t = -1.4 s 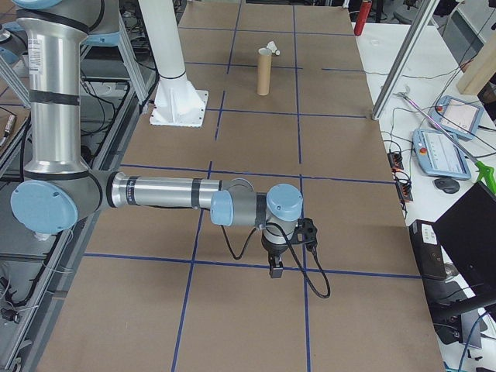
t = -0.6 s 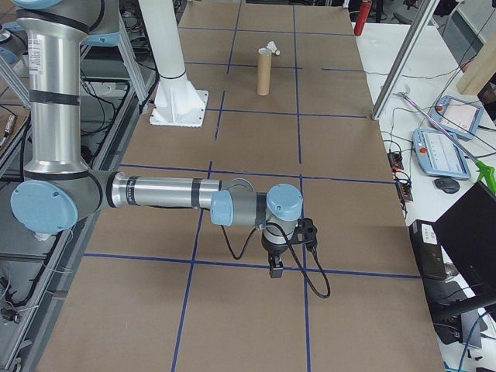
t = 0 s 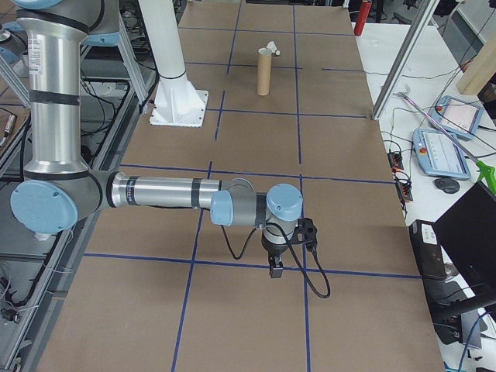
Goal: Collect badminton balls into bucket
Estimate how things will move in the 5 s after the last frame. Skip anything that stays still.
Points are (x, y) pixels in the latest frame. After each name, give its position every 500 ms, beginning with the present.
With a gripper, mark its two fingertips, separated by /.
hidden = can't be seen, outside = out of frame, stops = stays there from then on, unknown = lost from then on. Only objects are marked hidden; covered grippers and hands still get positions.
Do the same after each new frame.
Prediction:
left gripper: outside outside outside (278, 32)/(284, 31) (272, 38)/(278, 37) (267, 44)/(272, 42) (266, 45)/(271, 43) (267, 44)/(271, 43) (268, 44)/(271, 43) (269, 41)/(272, 39) (271, 37)/(273, 35)

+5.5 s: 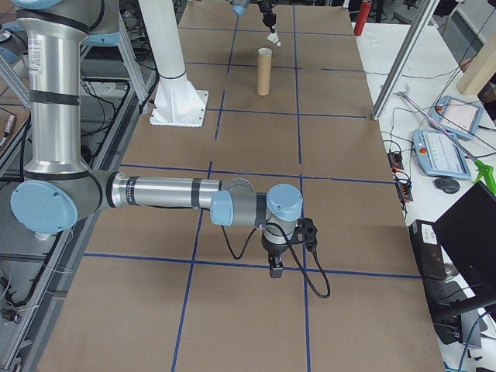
white shuttlecock: (274, 39) (280, 34) (286, 30) (285, 26) (276, 28) (270, 32) (263, 36) (263, 37) (264, 41) (264, 47) (265, 54)
left gripper: (272, 33)/(274, 32) (278, 29)/(281, 28) (285, 24)/(287, 23) (284, 21)/(287, 20) (276, 23)/(279, 22) (270, 28)/(273, 27) (264, 34)/(267, 32) (264, 36)/(267, 34) (265, 38)/(268, 36) (267, 40)/(269, 38) (268, 43)/(270, 39)

